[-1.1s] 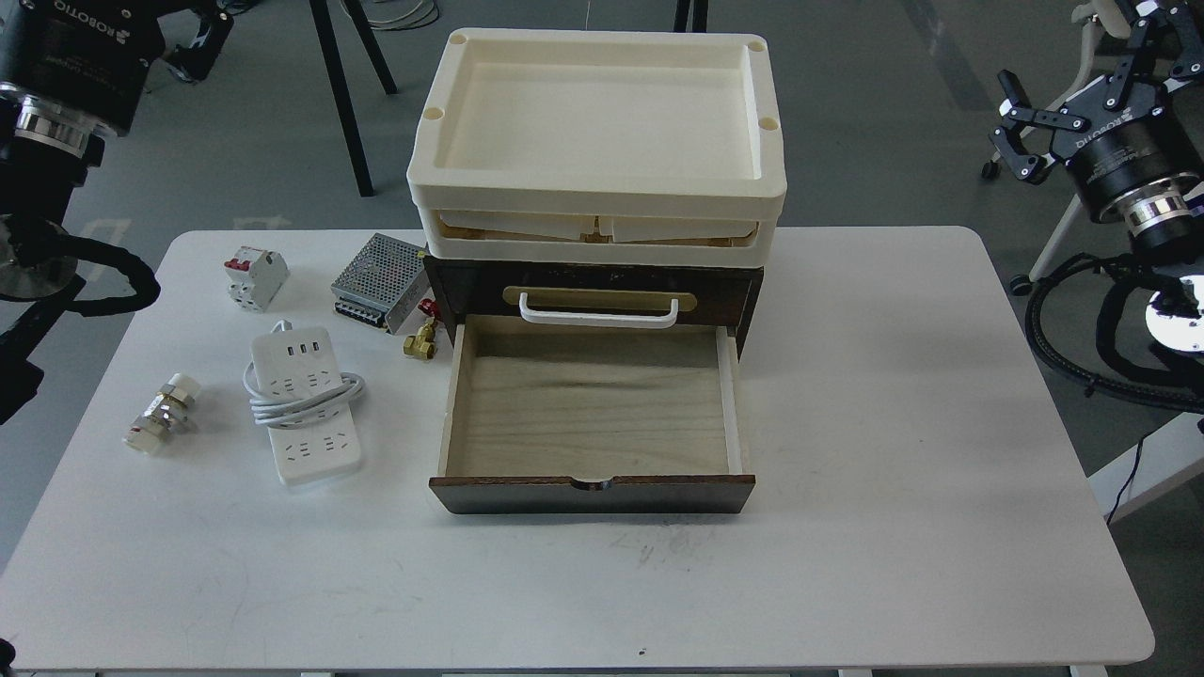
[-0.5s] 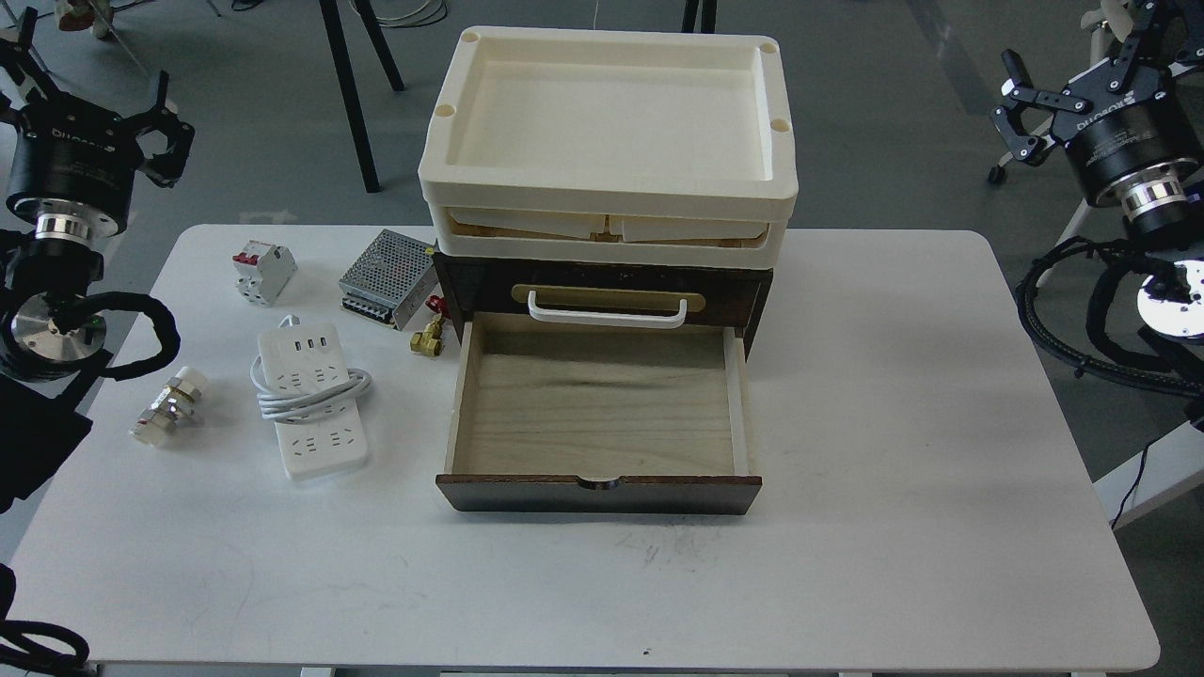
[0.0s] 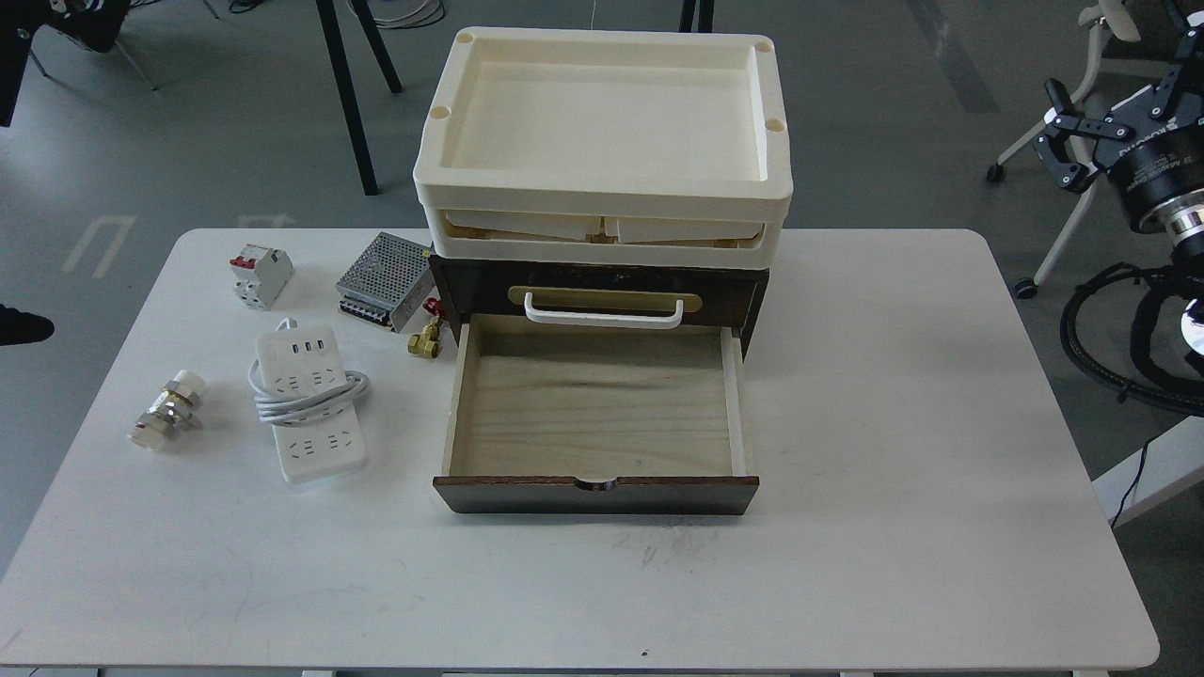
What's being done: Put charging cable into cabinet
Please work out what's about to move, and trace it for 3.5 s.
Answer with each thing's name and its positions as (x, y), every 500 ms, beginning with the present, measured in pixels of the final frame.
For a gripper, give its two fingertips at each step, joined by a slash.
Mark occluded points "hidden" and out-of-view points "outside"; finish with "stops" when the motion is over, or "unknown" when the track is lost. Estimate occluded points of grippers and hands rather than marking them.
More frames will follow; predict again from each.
white power strip with coiled cable: (308, 399) (308, 399) (308, 399) (305, 399) (309, 388) (362, 367) (469, 381) (555, 396)
robot's left gripper: outside (374, 336)/(331, 318) (355, 399)/(311, 359) (324, 398)/(306, 383) (313, 374)/(313, 374) (374, 314)/(374, 314) (536, 346)/(536, 346) (544, 358)/(514, 380)
robot's right gripper: (1169, 6)/(1060, 80) outside/(1107, 117) outside/(1105, 135) outside/(1106, 165) outside/(1118, 170) outside/(1131, 191) outside/(1138, 201) outside/(1135, 206)

